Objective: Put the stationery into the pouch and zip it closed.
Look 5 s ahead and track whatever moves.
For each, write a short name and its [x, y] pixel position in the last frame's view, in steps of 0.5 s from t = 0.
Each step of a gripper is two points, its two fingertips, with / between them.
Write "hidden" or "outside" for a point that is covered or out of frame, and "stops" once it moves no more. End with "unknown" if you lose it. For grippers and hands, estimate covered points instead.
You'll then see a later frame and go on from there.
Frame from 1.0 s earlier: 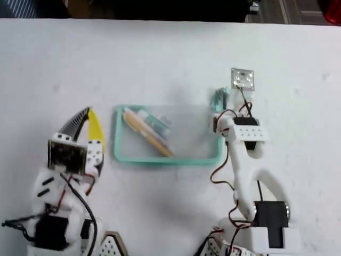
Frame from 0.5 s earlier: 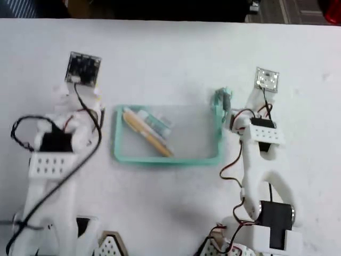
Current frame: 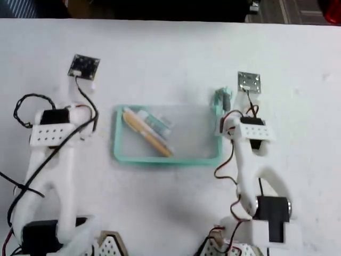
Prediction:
left gripper: [83, 115]/[86, 115] [69, 105]/[72, 105] [55, 97]/[59, 97] [45, 94]/[49, 94] [22, 123]/[25, 123] [33, 128]/[54, 125] [51, 135]/[80, 129] [66, 148]/[91, 144] [76, 167]/[94, 164] [81, 174]/[95, 173] [84, 175]/[93, 174]
right gripper: [229, 123]/[232, 123] [227, 117]/[231, 117] [229, 111]/[233, 112] [249, 129]/[254, 128] [240, 129]/[245, 129] [239, 129]/[243, 129] [228, 136]/[232, 136] [221, 153]/[224, 153] [219, 172]/[223, 172] [218, 180]/[222, 180] [218, 180]/[222, 180]

